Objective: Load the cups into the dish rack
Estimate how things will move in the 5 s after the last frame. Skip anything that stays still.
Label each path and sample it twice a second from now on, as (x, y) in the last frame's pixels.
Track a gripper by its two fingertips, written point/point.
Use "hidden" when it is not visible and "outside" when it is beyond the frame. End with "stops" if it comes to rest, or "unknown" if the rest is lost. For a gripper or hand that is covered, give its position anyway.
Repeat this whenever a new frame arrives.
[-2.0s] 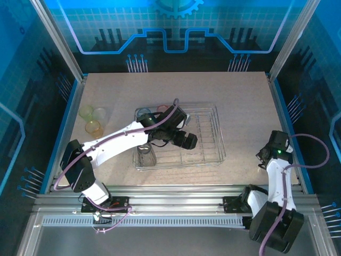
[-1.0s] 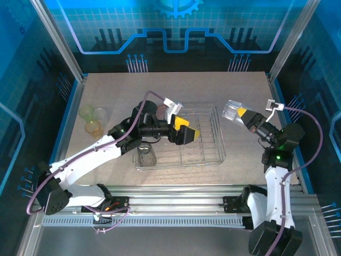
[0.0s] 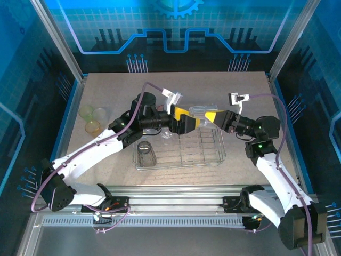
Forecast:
clear glass cup: (204, 116) (201, 116) (191, 117) (181, 119) (170, 131) (167, 145) (168, 150) stops
robot's left gripper: (188, 113)/(199, 121) (191, 112)/(198, 117) (190, 114)/(197, 117) (170, 117)/(180, 119) (159, 132)/(172, 134) (162, 142)/(175, 146) (161, 146)/(174, 151) (161, 147)/(175, 152) (159, 145)/(177, 152) (158, 134)/(178, 141) (103, 108)/(127, 107)
robot's right gripper: (207, 114)/(206, 114) (203, 114)/(202, 114) (202, 114)/(201, 113) (209, 119)/(216, 119) (226, 129)/(237, 129) (231, 136)/(242, 137) (234, 136)/(246, 138) (237, 138)/(253, 141) (239, 137)/(256, 142) (238, 137)/(256, 141) (236, 138)/(253, 141)

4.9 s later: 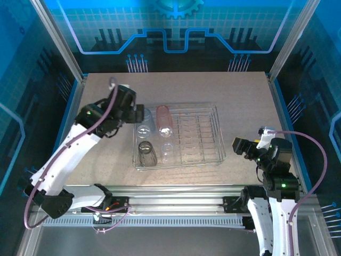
frosted translucent cup: hidden (101, 117) (101, 117) (101, 117) (101, 117) (102, 117) (104, 108) (129, 90) (171, 106) (190, 114) (193, 116)
robot's left gripper: (115, 110)/(138, 111) (96, 108)/(115, 106) (100, 107)/(114, 105) (102, 111)/(113, 110) (102, 113)/(109, 112) (105, 115)/(107, 114) (110, 106)/(111, 105) (130, 89)/(130, 89) (176, 109)/(177, 110) (187, 114)/(187, 115) (190, 116)/(190, 116)
robot's right gripper: (237, 138)/(254, 141) (235, 138)/(251, 140) (234, 138)/(250, 140) (233, 138)/(250, 140) (233, 138)/(249, 140) (233, 138)/(250, 140) (233, 138)/(250, 140) (233, 134)/(252, 132) (226, 121)/(237, 117) (214, 117)/(218, 113) (199, 124)/(200, 118)

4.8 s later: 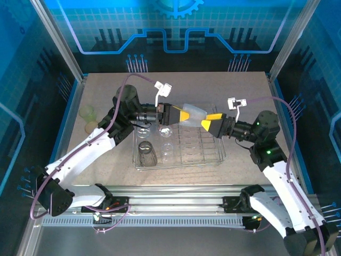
frosted translucent cup: (193, 116) (193, 116) (194, 116) (195, 115) (202, 115) (208, 117) (205, 116) (205, 118) (205, 121) stops
robot's left gripper: (189, 115)/(189, 116) (190, 116)/(190, 116) (190, 116)/(190, 117) (190, 116)/(190, 117) (165, 110)/(178, 116) (135, 120)/(153, 126) (131, 125)/(150, 131) stops
robot's right gripper: (203, 121)/(205, 117) (195, 124)/(196, 118) (193, 122)/(195, 117) (194, 121)/(196, 117) (202, 118)/(210, 115) (206, 118)/(217, 115) (203, 118)/(213, 114) (202, 120)/(211, 115) (202, 124)/(211, 119) (202, 124)/(210, 117) (202, 124)/(211, 114)

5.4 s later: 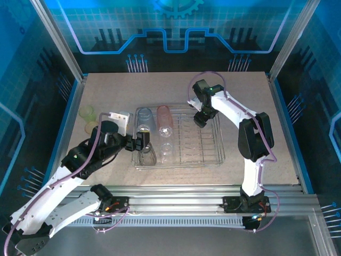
green cup: (88, 114) (88, 114) (88, 114) (88, 114) (88, 114) (88, 114) (101, 105) (114, 96) (151, 103) (178, 108) (182, 109)
robot's left gripper: (127, 127)/(147, 132) (115, 123)/(137, 126) (86, 124)/(107, 117) (87, 110)/(103, 106) (87, 112)/(100, 109) (86, 114)/(95, 112) (93, 113)/(94, 113) (101, 89)/(102, 89) (151, 99)/(151, 99) (175, 106)/(175, 106) (182, 107)/(182, 107)
robot's right gripper: (202, 124)/(211, 114) (205, 120)/(216, 111) (210, 119)/(223, 111) (216, 127)/(229, 122) (216, 129)/(227, 125) (214, 131)/(225, 127) (214, 132)/(224, 128) (219, 133)/(235, 127) (221, 121)/(236, 117) (196, 117)/(204, 114) (189, 112)/(194, 108)

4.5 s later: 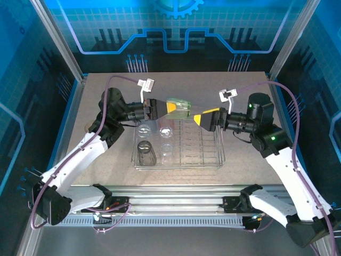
green cup: (178, 108) (182, 109) (185, 109) (190, 111) (212, 118) (211, 123) (210, 129) (209, 132) stops
robot's left gripper: (175, 106)/(175, 106) (182, 107)/(182, 107) (182, 107)/(182, 107) (179, 109)/(181, 109) (135, 115)/(151, 118) (123, 129)/(141, 132) (116, 129)/(136, 132) (108, 131)/(128, 131) (102, 132)/(122, 130) (101, 132)/(121, 131) (98, 136)/(119, 133)
robot's right gripper: (196, 117)/(203, 114) (189, 112)/(194, 108) (187, 112)/(191, 109) (192, 113)/(198, 111) (210, 118)/(220, 116) (210, 124)/(221, 121) (207, 130)/(217, 127) (206, 133)/(216, 130) (205, 134)/(215, 129) stops

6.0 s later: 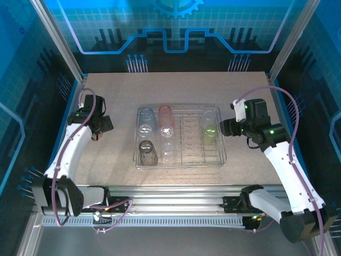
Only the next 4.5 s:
amber cup: (94, 130) (94, 130) (94, 130) (94, 127) (103, 116) (138, 110) (164, 115) (170, 115) (172, 114) (174, 116)
robot's left gripper: (87, 131)/(105, 126) (95, 125)/(107, 122) (95, 128)/(103, 126) (99, 127)/(100, 127) (99, 108)/(99, 108) (130, 103)/(131, 103) (161, 117)/(161, 118) (167, 117)/(167, 117) (166, 116)/(166, 116) (168, 117)/(168, 117)
robot's right gripper: (223, 124)/(239, 120) (220, 129)/(234, 125) (220, 128)/(234, 123) (220, 128)/(234, 124) (223, 130)/(239, 126) (218, 126)/(234, 120) (199, 119)/(206, 114) (184, 116)/(189, 110) (185, 114)/(189, 107) (188, 116)/(193, 110)

